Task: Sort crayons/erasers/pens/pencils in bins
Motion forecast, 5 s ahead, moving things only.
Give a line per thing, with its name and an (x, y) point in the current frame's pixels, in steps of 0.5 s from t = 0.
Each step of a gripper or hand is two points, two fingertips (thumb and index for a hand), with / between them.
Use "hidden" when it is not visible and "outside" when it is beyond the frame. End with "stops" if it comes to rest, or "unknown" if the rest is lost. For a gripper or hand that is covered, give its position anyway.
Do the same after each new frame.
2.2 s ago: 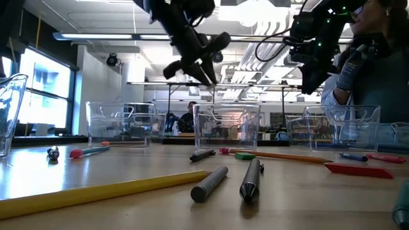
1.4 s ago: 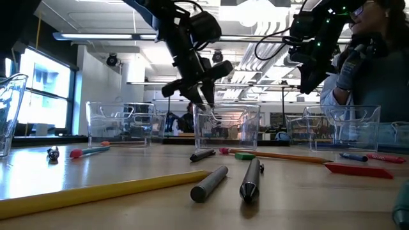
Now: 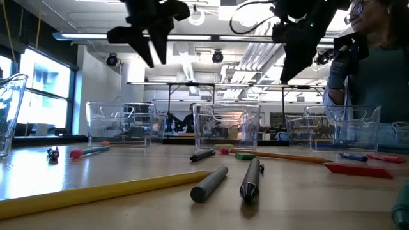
orange pencil with pink cap eraser: (276, 156) (276, 156) (276, 156) (276, 156) (276, 156) (276, 156) (276, 156) (276, 156) (276, 155) (280, 146) (272, 106)
robot's left gripper: (153, 67)/(163, 64) (136, 61)/(146, 58) (131, 58)/(141, 55) (128, 56)/(137, 51) (129, 56)/(138, 51) (129, 56)/(138, 51) (130, 56)/(138, 51) (130, 56)/(138, 51) (128, 54)/(136, 49) (123, 50)/(131, 45) (127, 47)/(134, 42)
robot's right gripper: (282, 80)/(283, 83) (284, 74)/(285, 78) (292, 88)/(294, 92) (290, 110)/(293, 113) (292, 125)/(298, 129) (270, 104)/(277, 110) (299, 148)/(303, 148) (306, 161)/(310, 159) (311, 160)/(311, 160) (317, 149)/(317, 149) (305, 105)/(305, 105)

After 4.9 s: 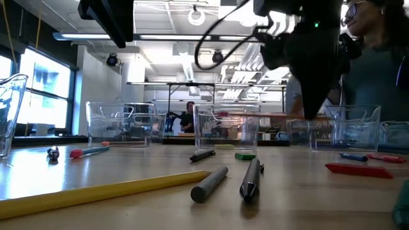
orange pencil with pink cap eraser: (276, 116) (257, 67) (239, 24) (246, 4) hidden hidden hidden (244, 6) (218, 26) (168, 50) (131, 71)
gloved right hand: outside outside (326, 38)/(335, 36) (336, 9)/(349, 11) outside outside outside outside outside outside outside
robot's left gripper: (127, 49)/(133, 44) (142, 39)/(149, 33) (176, 27)/(184, 20) (210, 6)/outside outside outside outside outside (217, 2)/(217, 2) (171, 35)/(171, 35) (133, 66)/(134, 66)
robot's right gripper: (309, 117)/(309, 117) (280, 62)/(280, 62) (258, 35)/(258, 35) (250, 9)/(250, 9) outside outside outside (244, 0)/(244, 1) (246, 10)/(246, 17) (248, 17)/(248, 24) (248, 24)/(250, 30)

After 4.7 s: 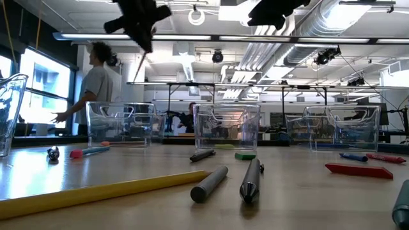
orange pencil with pink cap eraser: (143, 59) (126, 78) (125, 95) (123, 110) (121, 129) (120, 141) stops
robot's left gripper: (147, 52)/(147, 52) (133, 74)/(133, 74) (131, 91)/(131, 91) (131, 105)/(132, 105) (131, 107)/(133, 108) (132, 105)/(138, 106) (146, 80)/(151, 80) (143, 57)/(146, 55) (123, 55)/(125, 50) (116, 54)/(117, 49) (115, 54)/(115, 48)
robot's right gripper: (248, 17)/(248, 24) (249, 27)/(251, 32) (249, 27)/(251, 32) (249, 28)/(252, 33) (251, 31)/(254, 36) (253, 34)/(256, 39) (268, 48)/(272, 55) (281, 51)/(289, 59) (286, 65)/(296, 73) (309, 92)/(321, 96) (332, 107)/(345, 108)

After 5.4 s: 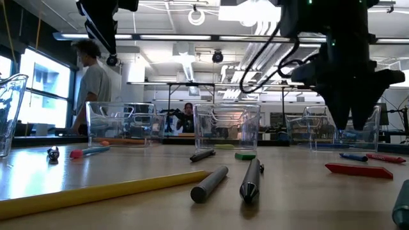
blue crayon: (353, 157) (353, 157) (356, 157) (356, 157) (346, 152) (304, 122) (258, 70) (227, 15) hidden hidden hidden
robot's left gripper: (115, 54)/(115, 48) (115, 54)/(116, 48) (116, 54)/(116, 48) (116, 54)/(116, 48) (116, 54)/(116, 48) (116, 54)/(116, 46) (148, 29)/(146, 14) outside outside outside outside
robot's right gripper: (342, 129)/(357, 129) (348, 155)/(362, 156) (349, 159)/(359, 160) (355, 160)/(356, 160) (351, 154)/(351, 154) (308, 128)/(308, 128) (253, 73)/(253, 73) (225, 14)/(225, 14) outside outside outside

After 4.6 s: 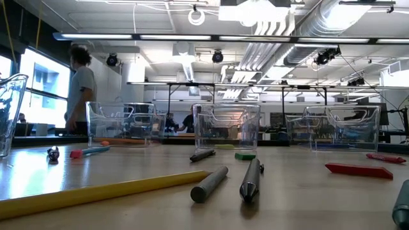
robot's right gripper: outside outside outside outside outside/(221, 7) (232, 14)/(233, 24) (231, 21)/(234, 30) (231, 25)/(233, 32) (234, 27)/(235, 34) (237, 29)/(238, 36) (241, 35)/(242, 41)

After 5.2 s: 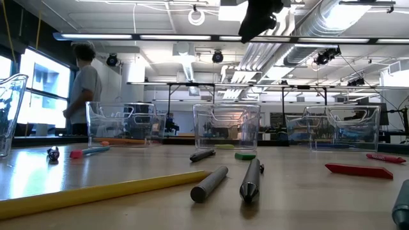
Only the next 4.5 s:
green eraser: (245, 156) (245, 156) (245, 156) (245, 156) (245, 156) (246, 156) (249, 156) (243, 135) (228, 95) (224, 86)
robot's left gripper: outside (62, 19)/(72, 14) (80, 22)/(88, 17) (85, 26)/(92, 23) (87, 30)/(93, 29) (89, 31)/(94, 30) (89, 31)/(93, 30) (89, 31)/(92, 30) (91, 30)/(95, 29) (93, 31)/(101, 29)
robot's right gripper: (241, 36)/(243, 43) (242, 40)/(251, 49) (235, 76)/(247, 83) (236, 110)/(252, 114) (231, 131)/(251, 134) (234, 155)/(253, 156) (247, 156)/(251, 156) (241, 133)/(245, 133) (223, 83)/(226, 85) (220, 82)/(223, 83)

